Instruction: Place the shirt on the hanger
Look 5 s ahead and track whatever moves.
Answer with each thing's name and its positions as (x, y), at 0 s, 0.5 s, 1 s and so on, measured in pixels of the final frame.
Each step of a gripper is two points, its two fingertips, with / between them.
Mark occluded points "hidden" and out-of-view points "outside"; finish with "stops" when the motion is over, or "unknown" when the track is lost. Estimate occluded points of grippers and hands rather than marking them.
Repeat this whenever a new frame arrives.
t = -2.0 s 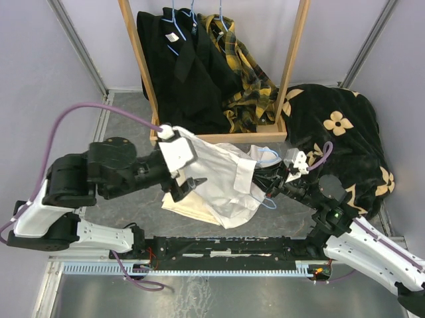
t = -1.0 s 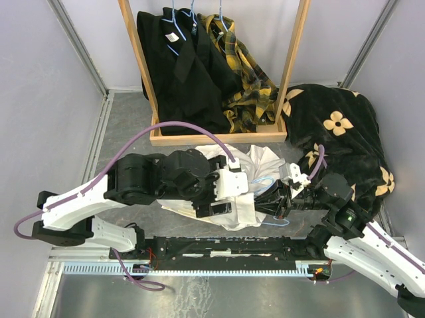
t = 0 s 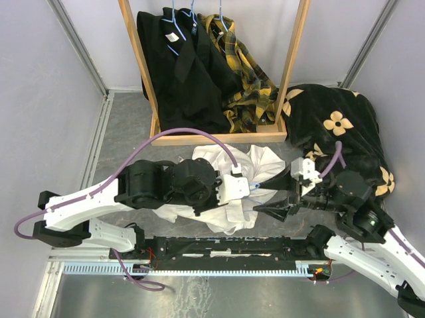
light blue wire hanger: (247, 192) (232, 171) (224, 159) stops
robot's left gripper: (221, 201)/(221, 201) (204, 183)/(204, 183) (195, 172)/(195, 172) (196, 171)/(196, 171) (200, 173)/(200, 173) (200, 173)/(200, 173) (201, 173)/(201, 173) (201, 173)/(201, 173) (201, 172)/(201, 172) (198, 178)/(198, 178) (198, 178)/(198, 178)
robot's right gripper: (253, 206)/(255, 186) (274, 179)/(291, 173) (259, 181)/(283, 181) (253, 172)/(268, 175) (237, 181)/(251, 184) (236, 183)/(244, 186) (237, 181)/(243, 184) (237, 183)/(243, 187) (242, 187)/(242, 187) (248, 162)/(248, 162) (262, 149)/(262, 149)

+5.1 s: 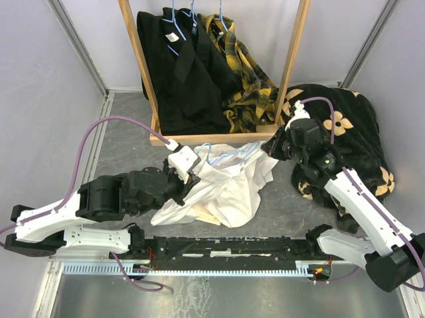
white shirt: (220, 184) (226, 181) (230, 179) (234, 179) (238, 179) (239, 181) (239, 183) (239, 185) stops
light blue wire hanger: (226, 158) (232, 155) (233, 152) (233, 147) (233, 142) (232, 145) (232, 153) (233, 160) (237, 160) (241, 161) (248, 160)
robot's left gripper: (199, 178)/(199, 178) (206, 180)/(206, 180) (211, 170)/(211, 170) (232, 105)/(232, 105) (214, 146)/(214, 146) (209, 153)/(209, 153) (209, 164)/(209, 164) (214, 171)/(214, 171) (220, 171)/(220, 171) (221, 173)/(221, 173) (221, 172)/(223, 174)
robot's right gripper: (265, 147)/(265, 147) (272, 131)/(272, 131) (262, 121)/(262, 121) (260, 51)/(260, 51) (258, 129)/(258, 129) (234, 173)/(234, 173) (259, 161)/(271, 151) (252, 160)/(265, 144) (233, 156)/(242, 145) (225, 151)/(231, 144) (227, 150)/(227, 150)

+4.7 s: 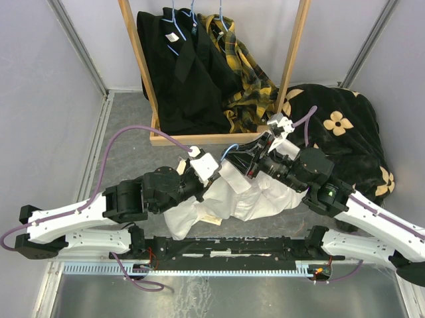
white shirt: (240, 187) (244, 186) (253, 184) (262, 180) (265, 179) (263, 177) (263, 176) (259, 179) (256, 183) (254, 184) (251, 186)
light blue wire hanger: (242, 160) (253, 160) (269, 159) (283, 158) (290, 157) (293, 153) (293, 151) (284, 156) (274, 160) (270, 161) (266, 160)
robot's left gripper: (221, 173)/(221, 173) (217, 170)/(223, 178) (205, 177)/(213, 187) (196, 182)/(207, 195) (205, 194)/(205, 194) (191, 188)/(191, 188) (183, 186)/(191, 192) (186, 161)/(203, 181) (223, 166)/(233, 191) (241, 174)/(244, 185) (243, 173)/(243, 173)
robot's right gripper: (223, 151)/(225, 149) (235, 147)/(235, 147) (256, 142)/(256, 142) (270, 140)/(270, 140) (276, 138)/(276, 138) (290, 131)/(290, 131) (292, 128)/(292, 128) (279, 128)/(279, 128) (270, 137)/(270, 137) (266, 140)/(266, 140) (262, 140)/(262, 140)

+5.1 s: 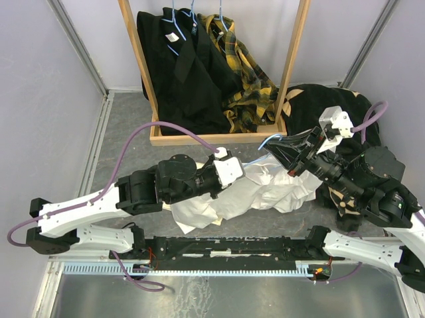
white shirt: (251, 186) (242, 187) (240, 188) (240, 188) (240, 188) (239, 186) (237, 182) (234, 187) (230, 195) (232, 199) (235, 199)
light blue wire hanger: (266, 160) (256, 164) (254, 165) (258, 164) (259, 162) (251, 153) (241, 149) (240, 166) (243, 188) (248, 200) (248, 199)
robot's left gripper: (242, 173)/(242, 173) (224, 176)/(224, 176) (223, 177)/(223, 177) (223, 178)/(223, 178) (226, 179)/(226, 179) (221, 169)/(221, 169) (217, 166)/(217, 166) (208, 179)/(208, 179) (214, 198)/(214, 198) (217, 207)/(217, 207) (216, 206)/(216, 207)
robot's right gripper: (262, 139)/(262, 139) (267, 156)/(277, 143) (271, 165)/(285, 151) (286, 153)/(286, 153) (289, 147)/(289, 147) (275, 155)/(275, 155) (261, 157)/(263, 154) (290, 169)/(303, 151) (276, 206)/(280, 176) (272, 220)/(270, 194) (262, 206)/(262, 206)

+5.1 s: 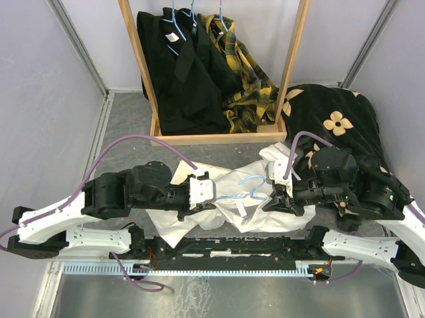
white shirt: (236, 199) (239, 197) (263, 173) (321, 128) (360, 119) (354, 128) (332, 136) (320, 160) (313, 174) (312, 176) (311, 178)
light blue wire hanger: (248, 199) (255, 183) (301, 155) (386, 114) (413, 86) (394, 82) (359, 105) (334, 131) (321, 148) (320, 152) (319, 155)
robot's left gripper: (216, 205)/(216, 206) (198, 178)/(203, 196) (188, 155)/(203, 173) (177, 151)/(194, 165) (182, 158)/(198, 171) (182, 159)/(200, 169) (169, 136)/(189, 139) (155, 66)/(180, 60) (162, 43)/(185, 35) (173, 30)/(196, 25) (189, 26)/(207, 24)
robot's right gripper: (262, 205)/(262, 205) (269, 194)/(269, 194) (289, 172)/(289, 172) (402, 130)/(402, 130) outside (376, 103)/(376, 103) (361, 125)/(361, 125) (338, 161)/(338, 161) (326, 170)/(326, 170) (320, 174)/(320, 174) (323, 177)/(323, 177)

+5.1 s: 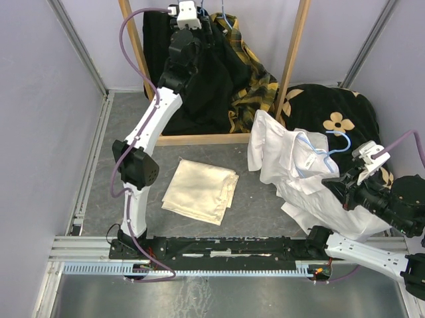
white shirt: (311, 179) (311, 179) (306, 177) (279, 160) (235, 129) (201, 123) (202, 107) (203, 111) (213, 127) (219, 145) (219, 158)
light blue wire hanger: (319, 155) (322, 157) (309, 153) (277, 125) (243, 76) (203, 63) (207, 32) (199, 35) (211, 78) (215, 107) (204, 115)
black shirt with white label on hanger: (186, 76) (197, 74) stops
black shirt on hanger: (218, 64) (239, 59) (239, 60) (234, 62) stops
yellow plaid shirt on hanger: (245, 77) (260, 75) (259, 75) (256, 76) stops
robot's left gripper: (192, 26)/(210, 24) (229, 33)/(248, 34) (218, 34)/(244, 35) (172, 74)/(201, 75) (125, 117)/(154, 117) (116, 137)/(144, 137) (124, 150)/(150, 150) (136, 145)/(161, 146) (151, 101)/(177, 118) (174, 89)/(197, 112) (199, 92)/(216, 112)
robot's right gripper: (323, 178)/(323, 178) (324, 180)/(324, 180) (321, 175)/(321, 175) (283, 164)/(283, 164) (253, 105)/(253, 105) (214, 85)/(214, 85) (213, 57)/(213, 57) (203, 58)/(203, 58) (221, 98)/(221, 98) (228, 132)/(228, 132) (213, 139)/(213, 139)

